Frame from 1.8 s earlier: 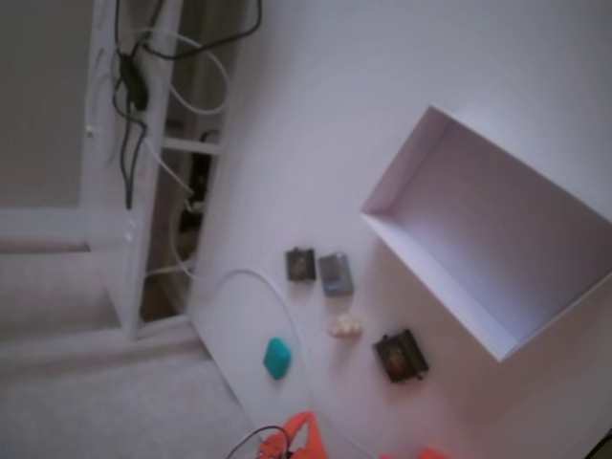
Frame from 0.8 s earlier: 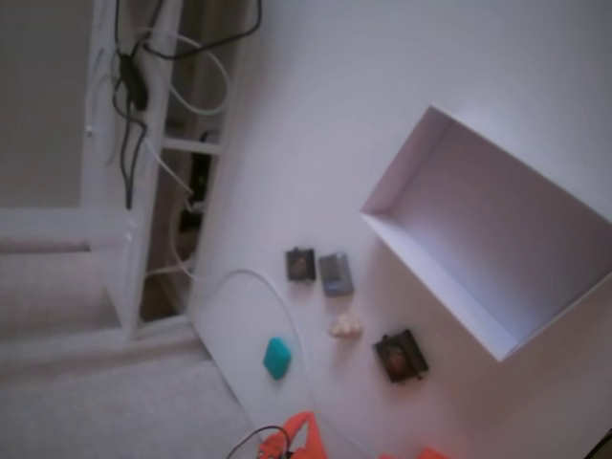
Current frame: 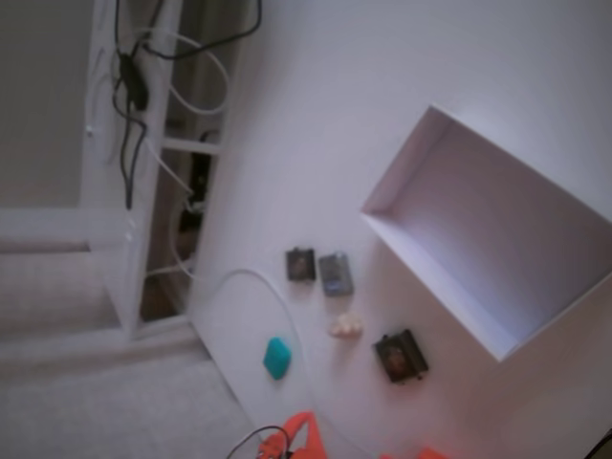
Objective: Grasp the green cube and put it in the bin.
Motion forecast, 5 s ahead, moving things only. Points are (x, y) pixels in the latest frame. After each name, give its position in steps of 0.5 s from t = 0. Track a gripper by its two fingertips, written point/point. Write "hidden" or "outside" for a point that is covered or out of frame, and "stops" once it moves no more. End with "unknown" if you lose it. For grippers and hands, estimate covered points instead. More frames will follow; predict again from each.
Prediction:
orange gripper: (307, 413)/(313, 414) (307, 413)/(313, 414) (307, 413)/(313, 414) (307, 413)/(313, 414) (288, 414)/(294, 415) (199, 408)/(204, 410) (181, 368)/(221, 388) (220, 342)/(276, 379) (241, 337)/(290, 374) (250, 340)/(293, 372) (259, 341)/(291, 367)

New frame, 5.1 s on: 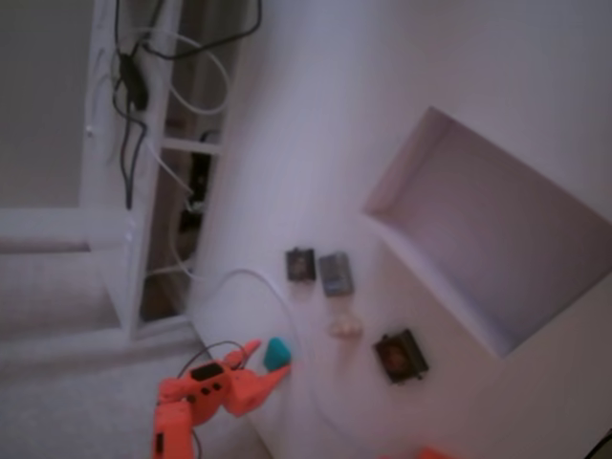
green block: (277, 358) (277, 357) (275, 352) (277, 350) (266, 305) (309, 275) (454, 265) (495, 196) (504, 193) (510, 191) (510, 191)
orange gripper: (260, 341)/(290, 366) (266, 346)/(291, 364) (265, 341)/(288, 360) (267, 339)/(290, 360) (256, 288)/(279, 322) (302, 249)/(318, 298) (453, 226)/(447, 290) (445, 167)/(447, 250) (264, 301)/(329, 337) (185, 411)/(284, 408) (259, 402)/(311, 412)

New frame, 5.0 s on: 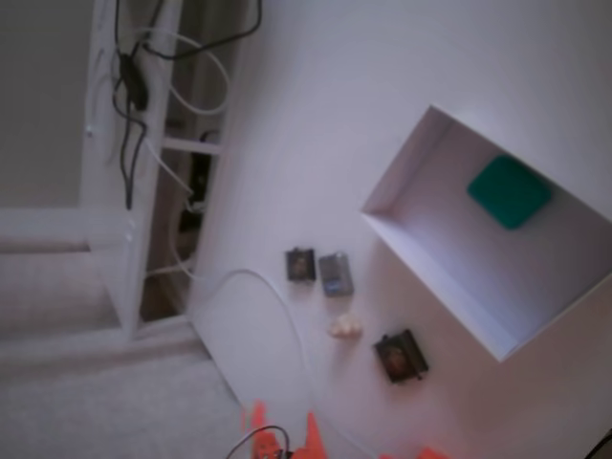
orange gripper: (259, 402)/(311, 412) (307, 413)/(313, 414) stops

